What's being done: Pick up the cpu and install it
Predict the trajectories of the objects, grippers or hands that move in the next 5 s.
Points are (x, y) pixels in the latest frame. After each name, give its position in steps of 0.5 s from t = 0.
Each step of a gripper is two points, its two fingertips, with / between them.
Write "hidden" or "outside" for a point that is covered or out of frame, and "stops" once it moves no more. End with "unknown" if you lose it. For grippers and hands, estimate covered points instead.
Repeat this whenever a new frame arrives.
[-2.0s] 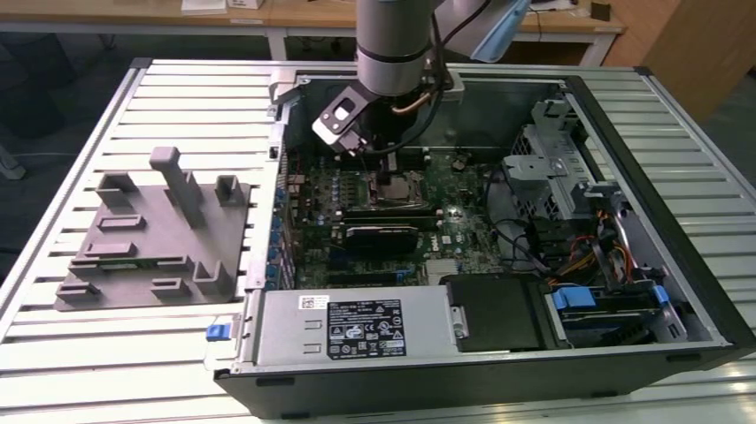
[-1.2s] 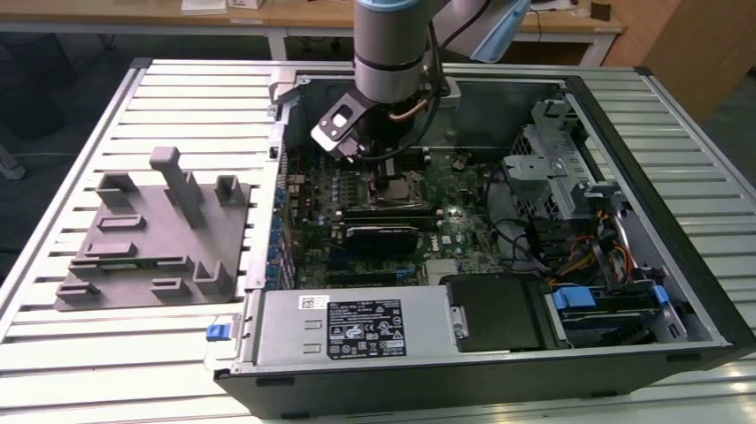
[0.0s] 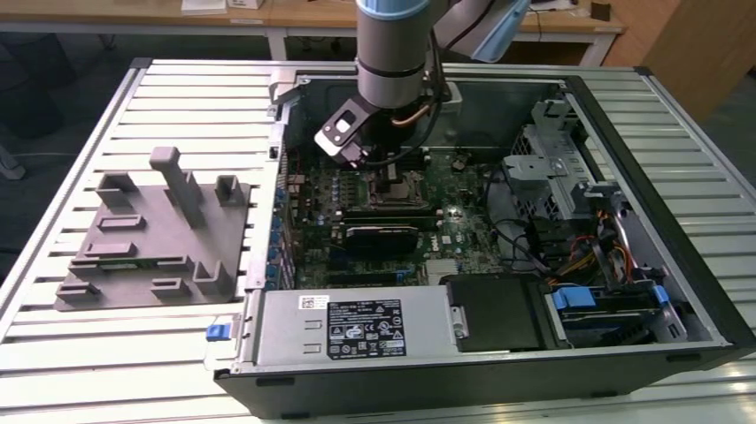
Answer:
thin metal CPU socket lever: (370, 187) (368, 180) (366, 172) (364, 166) stops
gripper: (383, 194)/(383, 194) (386, 194)/(385, 193) (386, 188)/(386, 188) (386, 188)/(386, 187) (389, 188)/(389, 187) (396, 188)/(396, 187) stops

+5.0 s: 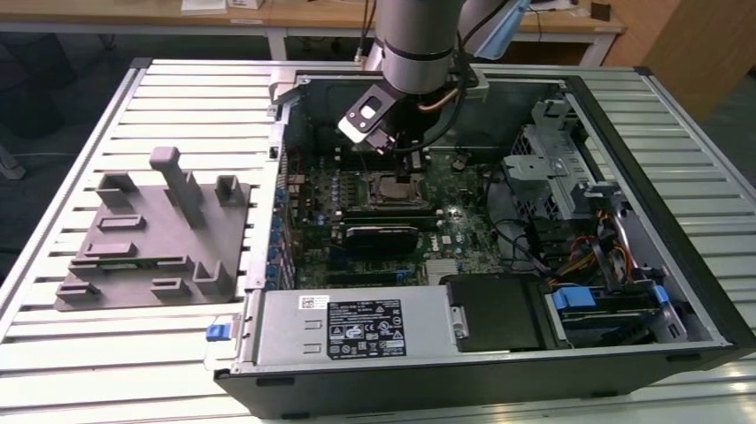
gripper: (401, 185)/(401, 185) (401, 185)/(401, 185) (401, 184)/(401, 184) (402, 180)/(402, 179) (403, 174)/(403, 173) (404, 169)/(404, 169) stops

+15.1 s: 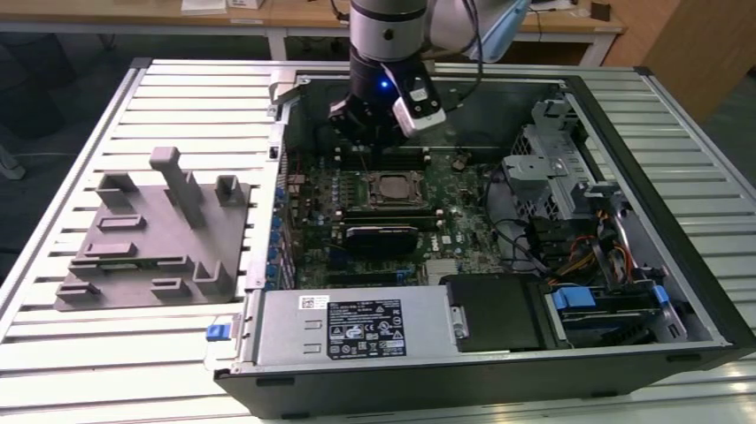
gripper: (375, 168)/(374, 168) (374, 168)/(373, 168) (372, 168)/(372, 168) (368, 168)/(368, 168) (364, 169)/(363, 169) (361, 168)/(361, 169) (358, 167)/(358, 167) (354, 165)/(354, 165) (352, 162)/(352, 162) stops

